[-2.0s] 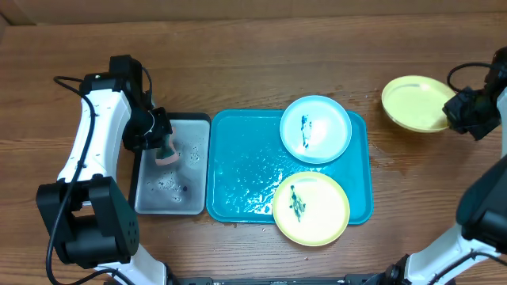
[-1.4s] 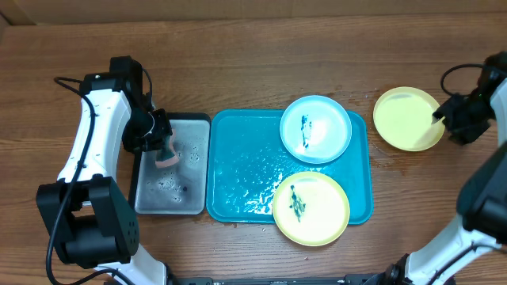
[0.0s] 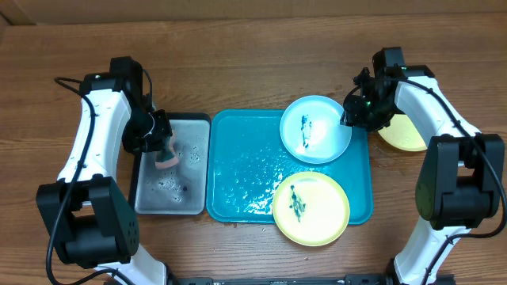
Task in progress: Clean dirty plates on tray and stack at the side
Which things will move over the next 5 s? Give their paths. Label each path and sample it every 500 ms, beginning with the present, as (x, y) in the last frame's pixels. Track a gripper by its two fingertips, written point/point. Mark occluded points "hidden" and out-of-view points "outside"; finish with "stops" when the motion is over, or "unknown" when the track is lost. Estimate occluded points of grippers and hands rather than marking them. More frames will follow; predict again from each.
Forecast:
light blue plate: (315, 129) (303, 133) (287, 139) (273, 143) (261, 146) (262, 147) (263, 147) (264, 149) (262, 155) (256, 152) (261, 148)
pink and green sponge: (166, 156) (167, 156) (168, 155) (190, 150) (226, 140) (243, 144) (240, 149) (255, 157) (265, 165) (242, 163) (246, 157)
robot's left gripper: (163, 148)/(163, 148) (164, 148)/(164, 148) (164, 148)/(164, 148) (175, 143)/(175, 142) (223, 133)/(223, 133) (240, 135)/(240, 135) (240, 144)/(240, 144) (265, 148)/(265, 148) (265, 167)/(265, 167) (233, 161)/(233, 161) (247, 148)/(247, 148)
robot's right gripper: (342, 123)/(356, 125) (343, 133)/(345, 133) (328, 139)/(328, 139) (294, 142)/(295, 142) (292, 145)/(292, 145) (296, 150)/(297, 150) (296, 149)/(296, 149) (298, 149)/(299, 149) (294, 154)/(295, 154) (291, 154)/(291, 154) (299, 151)/(299, 151)

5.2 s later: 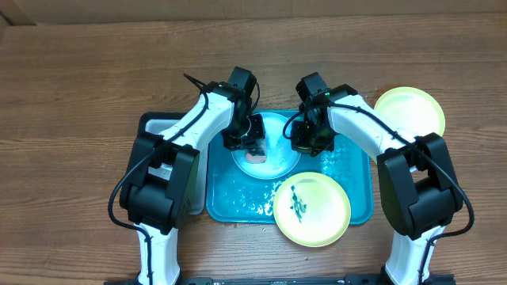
light blue plate: (266, 146) (264, 146) (260, 148) (260, 150) (263, 152) (262, 152) (261, 152) (257, 154) (258, 150) (267, 150) (287, 120)
pink and green sponge: (255, 153) (269, 149) (257, 149) (251, 154) (274, 158) (282, 155) (275, 159) (242, 169) (227, 143) (207, 145) (187, 140)
robot's left gripper: (258, 147)/(258, 147) (277, 141)/(277, 141) (245, 142)/(245, 142) (246, 147)/(247, 147) (279, 150)/(279, 150) (283, 140)/(283, 140) (274, 156)/(274, 156) (238, 165)/(238, 165) (222, 135)/(223, 135) (203, 135)/(203, 135) (185, 131)/(185, 131)
robot's right gripper: (299, 152)/(300, 152) (299, 152)/(300, 152) (295, 155)/(295, 155) (297, 155)/(297, 155) (298, 154)/(298, 154) (297, 154)/(297, 154) (296, 154)/(296, 154) (294, 155)/(294, 155) (294, 154)/(294, 154) (304, 150)/(304, 150) (329, 108)/(330, 108)

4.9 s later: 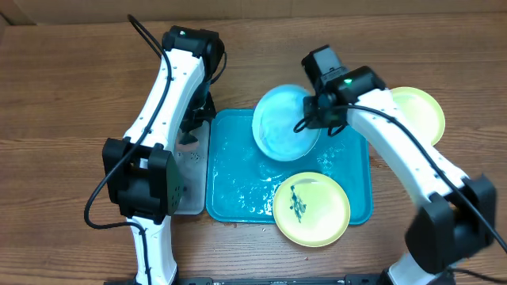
light blue plate: (287, 123) (288, 111) (303, 100) (317, 95) (311, 97) (305, 98) (305, 100) (302, 114) (335, 105) (401, 111) (416, 117)
robot's right gripper: (324, 116)/(324, 116) (326, 99)/(326, 99) (337, 90)/(337, 90) (335, 90)/(336, 90) (329, 93)/(329, 93) (332, 88)/(332, 88) (327, 91)/(328, 91) (323, 107)/(323, 107) (368, 107)/(368, 107) (454, 130)/(454, 130) (440, 127)/(447, 137)

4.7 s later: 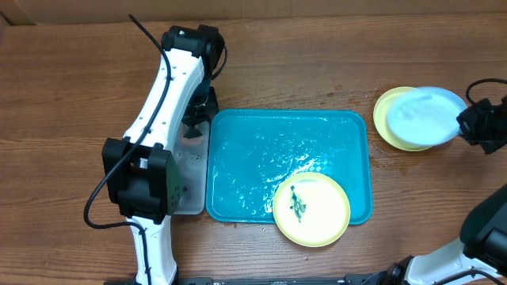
light blue plate: (426, 116) (410, 119) stops
yellow plate: (311, 209) (311, 209) (311, 209) (311, 209) (311, 209) (311, 209) (311, 209) (310, 200) (305, 178) (294, 169) (285, 176)
pink and green sponge: (193, 135) (193, 135) (196, 125) (200, 125) (177, 164) (183, 169) (183, 168) (184, 167) (184, 167) (184, 167) (206, 146)
robot's left gripper: (190, 126)/(190, 126) (191, 125)/(191, 125) (196, 117)/(196, 117) (190, 128)/(190, 128) (174, 156)/(174, 155) (181, 162)/(181, 162) (182, 159)/(182, 159) (182, 159)/(182, 159) (182, 159)/(182, 159) (182, 162)/(182, 162) (193, 130)/(193, 130)
robot's right gripper: (460, 133)/(460, 133) (419, 123)/(430, 135) (344, 127)/(359, 131) (341, 137)/(358, 140) (342, 142)/(360, 146) (343, 150)/(363, 155) (347, 199)/(362, 204) (344, 212)/(357, 218) (339, 201)/(340, 201) (322, 181)/(322, 181) (317, 184)/(317, 184)

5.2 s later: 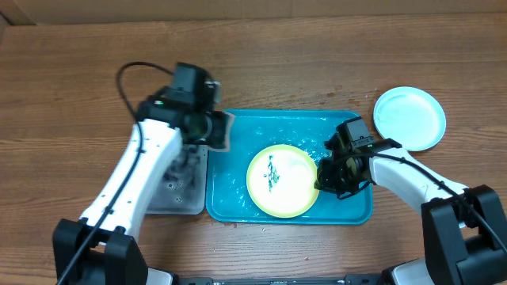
yellow plate: (284, 180) (288, 177) (283, 176) (281, 178) (280, 178) (278, 177) (281, 177) (279, 180) (276, 178) (276, 167) (276, 156)
pink and green sponge: (221, 131) (258, 152) (270, 158) (285, 176) (285, 184) (259, 172) (293, 168) (272, 186) (253, 184) (221, 170) (190, 155)
robot's left gripper: (218, 133)/(218, 133) (254, 150)/(255, 150) (265, 159)/(265, 159) (290, 174)/(290, 174) (277, 180)/(277, 180) (259, 165)/(259, 165) (293, 166)/(293, 165) (269, 186)/(269, 186) (246, 176)/(246, 176) (238, 148)/(238, 148) (177, 137)/(177, 137)
robot's right gripper: (317, 187)/(317, 187) (322, 178)/(322, 178) (317, 178)/(317, 178) (315, 180)/(316, 180) (313, 182)/(313, 182) (313, 182)/(313, 182) (315, 183)/(315, 183) (313, 184)/(314, 184) (312, 184)/(312, 184) (313, 184)/(313, 184) (309, 161)/(309, 161)

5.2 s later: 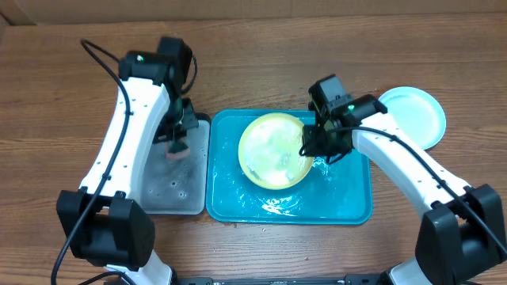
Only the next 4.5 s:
yellow plate: (276, 151) (298, 125) (310, 119) (303, 120) (303, 115) (293, 124) (279, 139) (305, 135) (390, 106) (419, 113)
pink and green sponge: (177, 149) (179, 175) (172, 170) (172, 167) (172, 166) stops
robot's left gripper: (174, 140)/(174, 140) (174, 167)/(174, 166) (168, 161)/(168, 161) (167, 159)/(167, 159) (168, 158)/(168, 157) stops
robot's right gripper: (314, 148)/(314, 148) (347, 119)/(348, 119) (342, 110)/(343, 110) (329, 105)/(330, 105) (312, 112)/(313, 111) (314, 111)/(314, 110) (313, 115)/(313, 115) (313, 132)/(314, 132) (416, 121)/(416, 121) (449, 144)/(449, 144)

